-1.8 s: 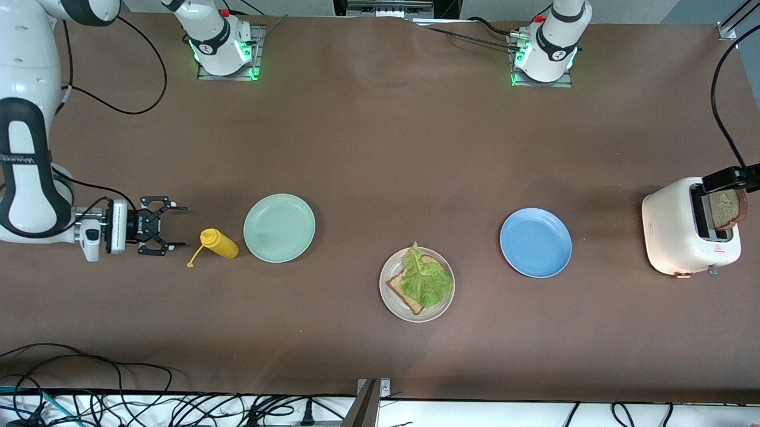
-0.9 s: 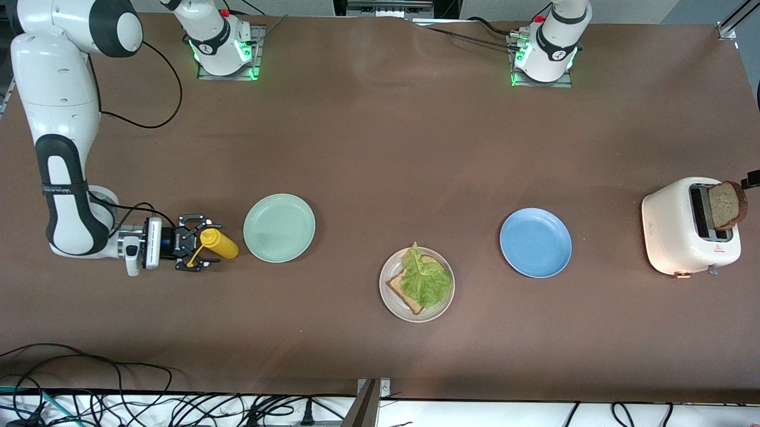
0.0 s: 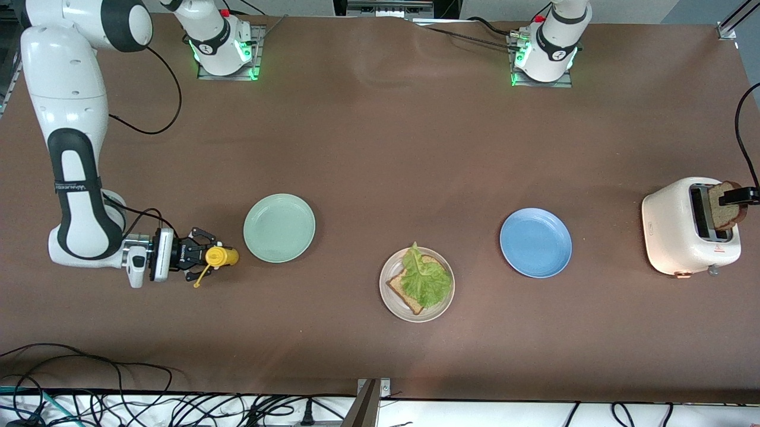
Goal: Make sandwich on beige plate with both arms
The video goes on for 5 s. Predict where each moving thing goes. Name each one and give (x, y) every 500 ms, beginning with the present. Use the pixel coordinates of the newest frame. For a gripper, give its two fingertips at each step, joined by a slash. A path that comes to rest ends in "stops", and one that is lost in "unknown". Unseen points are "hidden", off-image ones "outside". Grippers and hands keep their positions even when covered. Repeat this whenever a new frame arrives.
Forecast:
yellow mustard bottle: (221, 256) (251, 254) (289, 238) (324, 223) (356, 211) (368, 223) (372, 238) (357, 244) (342, 250) (311, 252) (254, 246)
toasted bread slice: (726, 206) (726, 206) (729, 206) (734, 206) (738, 205) (739, 198) (732, 199) (722, 202) (713, 205) (704, 208) (699, 210)
robot's left gripper: (722, 201)/outside (727, 203)/(745, 203) (735, 203)/(740, 203) (740, 203)/(744, 203) outside outside (756, 188)/(759, 188) (752, 189)/(755, 189) (738, 193)/(742, 193) (725, 197)/(729, 197) (718, 199)/(722, 199)
robot's right gripper: (229, 262)/(231, 248) (252, 249)/(255, 240) (294, 231)/(299, 222) (318, 210)/(323, 202) (338, 203)/(343, 195) (355, 224)/(360, 216) (357, 234)/(361, 226) (355, 235)/(359, 227) (337, 245)/(341, 236) (300, 248)/(304, 238) (245, 246)/(246, 235)

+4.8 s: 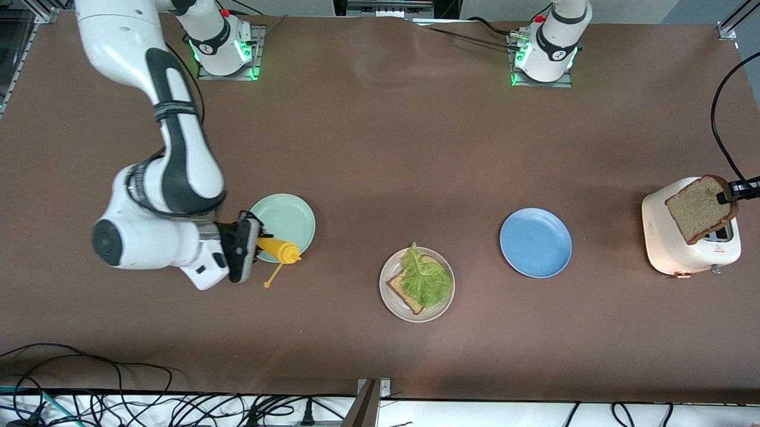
yellow mustard bottle: (278, 249) (222, 242) (223, 240) (223, 239) (219, 237) stops
toasted bread slice: (699, 210) (698, 210) (691, 211) (684, 212) (650, 215) (573, 218) (501, 240) (450, 279) (429, 289) (418, 287) (416, 288)
robot's left gripper: (720, 198)/(724, 198) (718, 199)/(721, 199) (713, 200)/(717, 200) (701, 201)/(705, 201) (675, 206)/(678, 205) (583, 204)/(586, 203) (512, 231)/(514, 230) (463, 277)/(465, 275) (439, 280)/(441, 278) (427, 278)/(429, 277) (428, 279)/(430, 277)
robot's right gripper: (268, 247)/(270, 236) (217, 246)/(217, 236) (207, 243)/(206, 234) (230, 242)/(228, 233) (228, 242)/(226, 234) (218, 253)/(213, 224) (196, 258)/(192, 226) (140, 264)/(145, 229) (97, 234)/(118, 200) (84, 200)/(123, 184) (98, 185)/(141, 179)

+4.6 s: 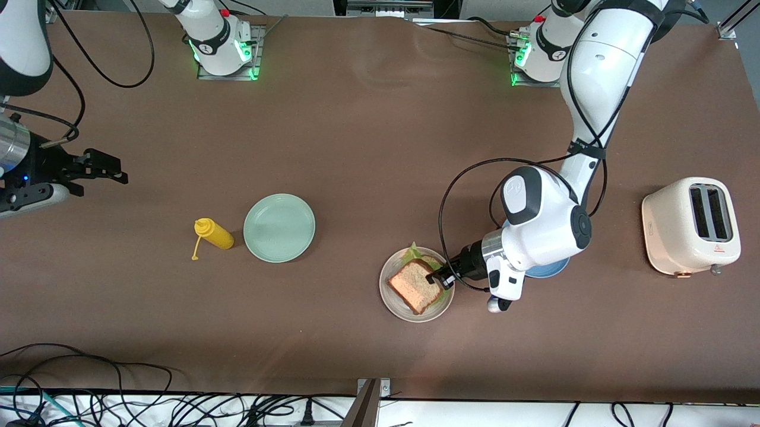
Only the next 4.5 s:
robot's left gripper: (427, 279)/(429, 277) (428, 279)/(430, 277) (428, 282)/(441, 271) (435, 265)/(460, 252) (509, 269)/(538, 255) (611, 272)/(646, 254) (686, 257)/(729, 241) (695, 243)/(743, 234) (699, 241)/(748, 232) (703, 240)/(752, 230)
robot's right gripper: (83, 192)/(124, 181) (104, 186)/(146, 180) (91, 183)/(135, 178) (61, 174)/(107, 171) (56, 170)/(102, 167) stops

